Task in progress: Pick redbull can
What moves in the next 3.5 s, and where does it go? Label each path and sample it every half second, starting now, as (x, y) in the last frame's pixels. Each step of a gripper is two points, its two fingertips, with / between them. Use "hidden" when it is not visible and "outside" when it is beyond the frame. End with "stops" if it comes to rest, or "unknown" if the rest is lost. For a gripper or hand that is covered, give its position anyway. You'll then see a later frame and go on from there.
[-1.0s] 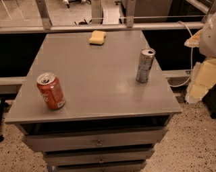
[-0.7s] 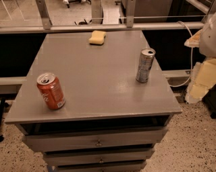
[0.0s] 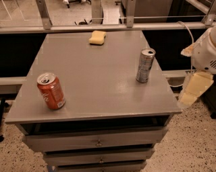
silver Red Bull can: (145, 65) (145, 65) (145, 65) (145, 65) (145, 65) (145, 65) (147, 58) (150, 51)
robot gripper: (182, 106)/(182, 53) (169, 99)/(177, 55) (157, 90)/(170, 55) (146, 82)/(161, 52) (137, 76)/(151, 51) (136, 69)/(143, 57) (139, 61)/(145, 51) (142, 54)/(147, 44)

